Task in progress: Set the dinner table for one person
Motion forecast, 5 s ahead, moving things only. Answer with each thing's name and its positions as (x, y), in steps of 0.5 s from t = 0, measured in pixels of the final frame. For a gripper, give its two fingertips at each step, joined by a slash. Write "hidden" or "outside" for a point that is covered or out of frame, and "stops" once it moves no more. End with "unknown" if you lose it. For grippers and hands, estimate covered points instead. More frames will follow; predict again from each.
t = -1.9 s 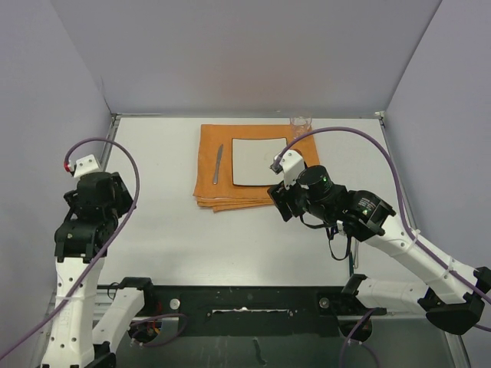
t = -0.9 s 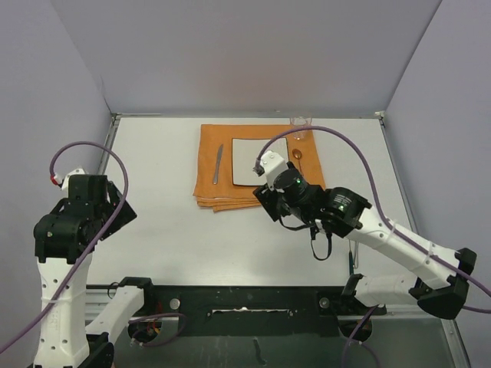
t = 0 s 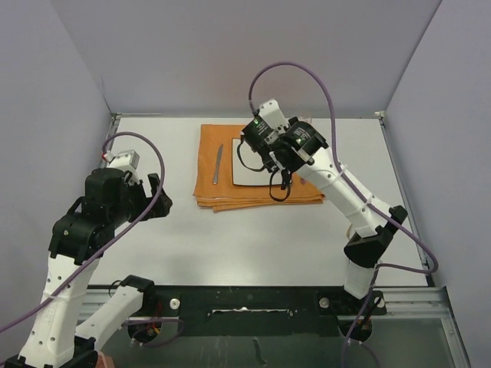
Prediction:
robot's left gripper: (143, 205)/(171, 201) (173, 225)/(194, 224) (181, 225)/(199, 223) (199, 206)/(219, 208) (196, 186)/(217, 190) (194, 187)/(216, 191) (191, 187)/(213, 191) (193, 188)/(215, 191) (263, 217)/(280, 223) (308, 226)/(325, 231) (338, 244)/(355, 247)
robot's right gripper: (281, 159)/(303, 150) (305, 206)/(326, 204) (326, 240)/(346, 247) (324, 227)/(345, 234) (329, 207)/(349, 212) (339, 234)/(358, 244) (335, 224)/(356, 229) (339, 203)/(362, 202) (343, 201)/(370, 200) (328, 190)/(354, 186) (323, 183)/(348, 178)

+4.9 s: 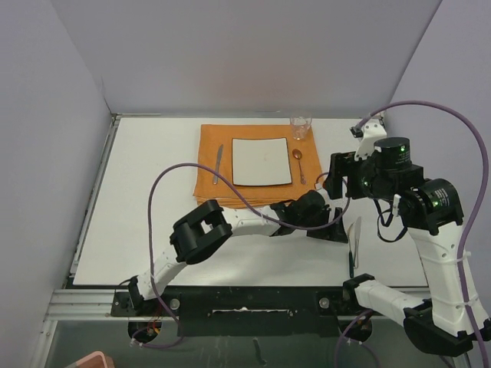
gold knife with dark handle: (351, 250) (351, 250) (349, 250) (331, 243) (287, 218) (239, 176) (226, 171) (214, 167) stops
robot's left gripper: (330, 237)/(348, 240) (340, 243)/(358, 247) (347, 240)/(360, 243) (342, 240)/(343, 241) (295, 214)/(297, 214) (244, 166)/(246, 167) (205, 160)/(207, 160) (207, 162)/(209, 163) (206, 149)/(208, 149) (210, 154)/(212, 154) (209, 159)/(214, 159)
robot's right gripper: (325, 184)/(350, 179) (319, 184)/(342, 179) (317, 183)/(340, 177) (317, 177)/(340, 170) (317, 187)/(340, 181) (318, 182)/(342, 176) (320, 180)/(344, 173) (323, 184)/(347, 179) (321, 182)/(345, 178) (316, 179)/(340, 175) (314, 171)/(338, 167)

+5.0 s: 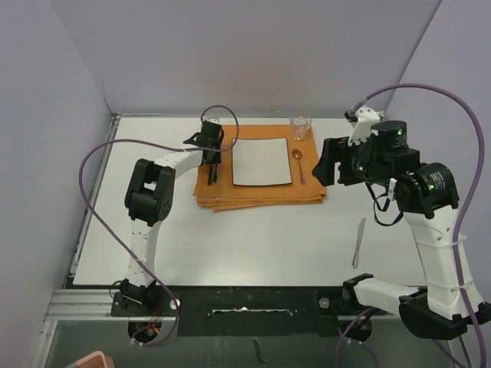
robot's left gripper: (208, 160)/(215, 160) (197, 151)/(211, 151) (213, 166)/(223, 166) (223, 172)/(232, 174) (214, 167)/(221, 169) (214, 166)/(220, 168) (216, 167)/(222, 168) (218, 167)/(220, 167) stops
robot's right gripper: (314, 171)/(339, 167) (319, 170)/(347, 169) (320, 175)/(346, 175) (332, 177)/(359, 177) (336, 184)/(364, 183) (334, 183)/(362, 182) (332, 180)/(360, 180) (333, 176)/(362, 175) (331, 176)/(359, 176) stops

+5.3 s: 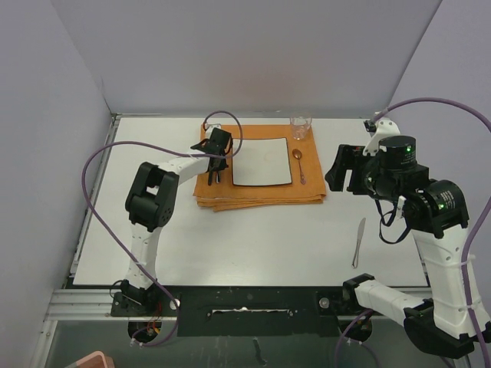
robot's left gripper: (217, 168)/(219, 167) (217, 170)/(228, 170) (221, 147)/(237, 150) (194, 156)/(212, 159) (187, 162)/(206, 165) (187, 166)/(205, 169) (190, 166)/(209, 168) (193, 161)/(212, 163) (193, 157)/(212, 159) stops
robot's right gripper: (327, 176)/(354, 176) (325, 177)/(352, 177) (338, 200)/(366, 205) (357, 229)/(383, 242) (368, 237)/(389, 256) (353, 248)/(370, 268) (355, 230)/(377, 247) (359, 221)/(384, 233) (356, 222)/(378, 236) (350, 228)/(367, 245) (347, 228)/(362, 245)

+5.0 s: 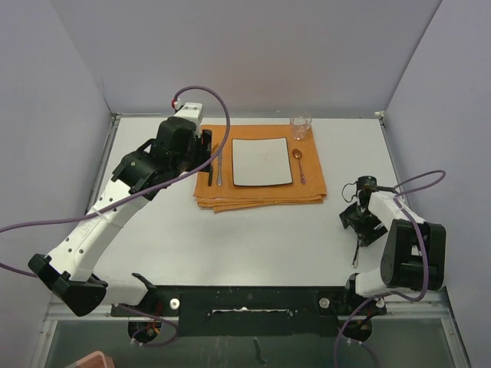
shiny silver knife: (358, 242) (351, 232) (344, 228) (332, 218) stops
robot's left gripper: (190, 155)/(209, 157) (188, 151)/(207, 153) (185, 156)/(204, 158) (178, 164)/(197, 166) (175, 169)/(195, 171) (179, 179)/(198, 181) (177, 180)/(196, 182) stops
robot's right gripper: (347, 228)/(362, 246) (353, 232)/(355, 234) (345, 227)/(347, 229) (332, 211)/(334, 212) (325, 211)/(338, 215) (320, 209)/(334, 209) (326, 218)/(339, 219) (329, 223)/(341, 225) (325, 224)/(336, 226) (328, 224)/(331, 225) (330, 224)/(332, 225)

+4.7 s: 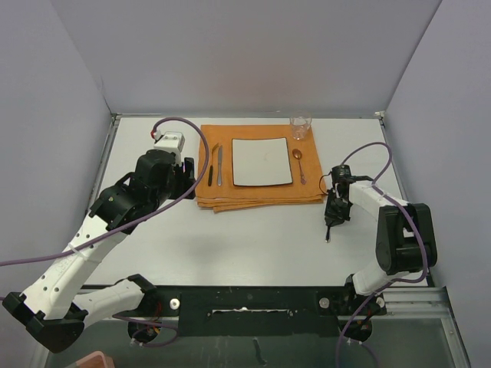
robot's right gripper: (328, 224)/(331, 225) (334, 215)/(336, 215) (331, 214)/(340, 216) (327, 217)/(336, 220) (326, 221)/(334, 223) (328, 221)/(331, 222) (333, 212)/(335, 212) (331, 211)/(339, 213) (326, 217)/(334, 219) (328, 217)/(330, 218) (329, 215)/(332, 216)

